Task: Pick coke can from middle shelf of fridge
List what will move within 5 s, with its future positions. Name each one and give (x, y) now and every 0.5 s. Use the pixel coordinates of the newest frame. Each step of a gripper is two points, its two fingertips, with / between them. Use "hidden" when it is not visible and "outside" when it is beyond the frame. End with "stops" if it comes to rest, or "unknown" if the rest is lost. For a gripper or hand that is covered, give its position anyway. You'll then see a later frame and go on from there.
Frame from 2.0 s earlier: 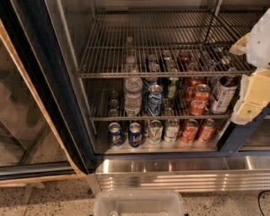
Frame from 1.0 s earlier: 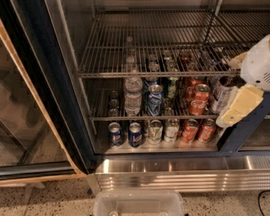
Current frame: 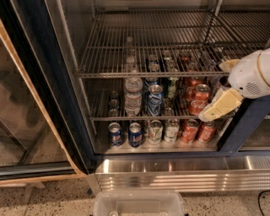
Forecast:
robot gripper with yellow fingers: (200, 118)/(220, 65) (185, 122)/(211, 75) (175, 128)/(210, 86) (175, 121)/(215, 79) (173, 121)/(213, 79) (171, 127)/(214, 94) (167, 130)/(213, 105) (169, 125)/(209, 103) (170, 119)/(205, 102) (172, 114)/(206, 99) (175, 108)/(215, 94)

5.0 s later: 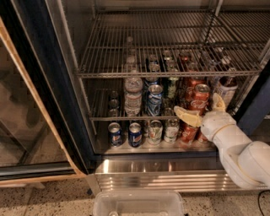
robot gripper with yellow fingers: (175, 108)/(215, 94) (178, 107)/(219, 97) (178, 107)/(217, 100) (178, 107)/(215, 101) (179, 107)/(213, 101) (181, 106)/(212, 101) (182, 104)/(210, 100) (182, 101)/(211, 95) (183, 100)/(211, 94) (188, 95)/(213, 91) (188, 93)/(213, 90)

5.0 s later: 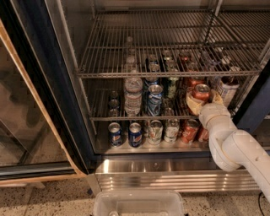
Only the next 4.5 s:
red Coca-Cola can: (199, 100) (199, 100) (198, 100) (198, 100) (198, 100) (200, 100) (202, 100) (205, 104) (209, 110) (218, 113)
robot gripper with yellow fingers: (188, 93)/(213, 90) (187, 93)/(211, 91) (188, 93)/(209, 92) (188, 93)/(209, 92) (188, 93)/(209, 93) (189, 94)/(211, 93) (191, 94)/(214, 93) (193, 98)/(218, 97) (197, 104)/(223, 103) (205, 106)/(233, 106)

